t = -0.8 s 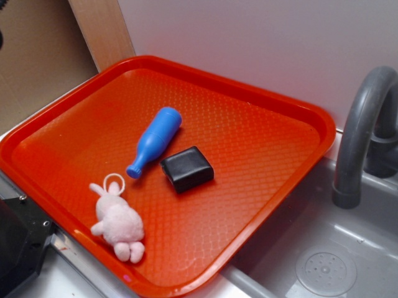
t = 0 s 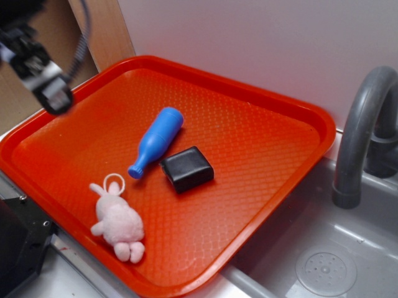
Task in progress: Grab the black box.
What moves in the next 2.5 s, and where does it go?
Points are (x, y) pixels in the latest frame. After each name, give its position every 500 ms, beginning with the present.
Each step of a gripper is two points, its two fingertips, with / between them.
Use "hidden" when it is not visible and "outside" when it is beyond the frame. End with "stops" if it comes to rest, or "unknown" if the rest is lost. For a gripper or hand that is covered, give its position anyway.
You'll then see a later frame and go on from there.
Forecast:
black box: (187, 169) (198, 166) (208, 163) (225, 147) (164, 131) (64, 48)
blue plastic bottle: (158, 140) (146, 138) (134, 136) (106, 126) (65, 112) (58, 110)
robot's right gripper: (38, 72)/(57, 91) (137, 113)/(153, 144) (180, 140)/(194, 171) (235, 152)/(254, 175) (165, 112)/(185, 135) (36, 25)/(61, 25)

